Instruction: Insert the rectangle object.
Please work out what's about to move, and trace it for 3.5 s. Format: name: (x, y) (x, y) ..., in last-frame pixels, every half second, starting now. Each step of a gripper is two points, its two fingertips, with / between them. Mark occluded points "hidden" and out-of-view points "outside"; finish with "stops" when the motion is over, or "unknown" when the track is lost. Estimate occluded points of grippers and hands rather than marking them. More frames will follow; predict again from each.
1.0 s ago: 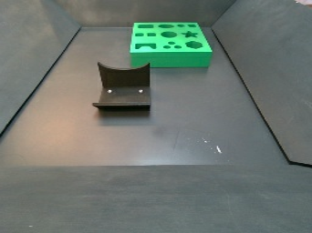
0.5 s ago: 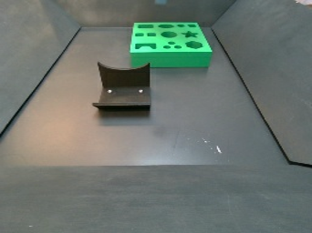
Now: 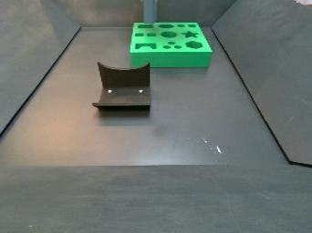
blue rectangular block: (150, 6) (150, 8) (151, 10) (150, 9) (148, 9) (147, 10) (145, 11) (145, 22)
robot gripper: (156, 3)/(143, 2) (154, 7)/(143, 5) (153, 9)/(144, 6) (150, 8)/(144, 6) (146, 8)/(143, 6) (144, 10)/(142, 7) (141, 12)/(142, 9) (141, 23)/(141, 20)

